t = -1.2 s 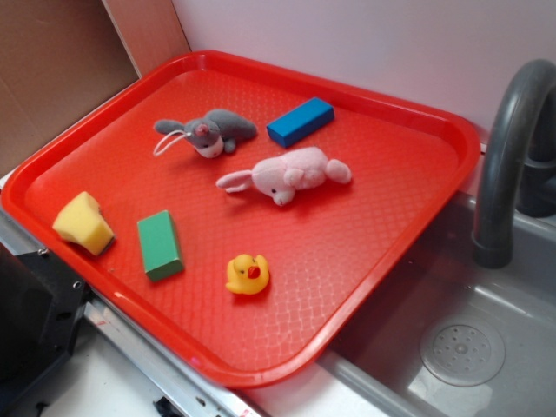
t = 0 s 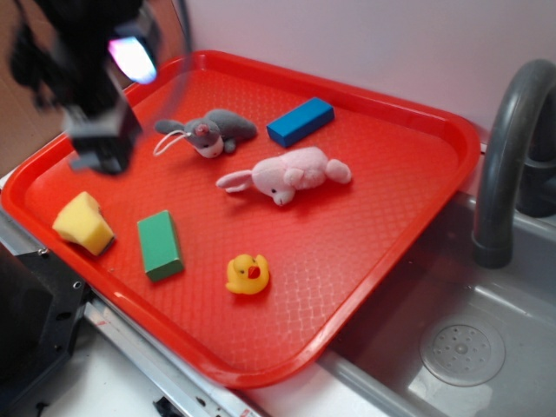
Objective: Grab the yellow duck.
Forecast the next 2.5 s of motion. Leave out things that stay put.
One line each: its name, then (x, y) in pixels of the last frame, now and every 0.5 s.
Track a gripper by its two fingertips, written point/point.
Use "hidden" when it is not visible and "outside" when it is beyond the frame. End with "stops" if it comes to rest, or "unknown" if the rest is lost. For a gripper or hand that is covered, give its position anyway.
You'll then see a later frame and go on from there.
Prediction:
yellow rubber duck: (248, 275) (248, 275) (248, 275) (247, 275) (247, 275) (217, 207)
robot's right gripper: (154, 53)/(139, 120) (235, 161)/(199, 227) (262, 208)/(227, 273) (279, 237)/(243, 297) (271, 243)/(250, 283) (203, 145)/(203, 171)

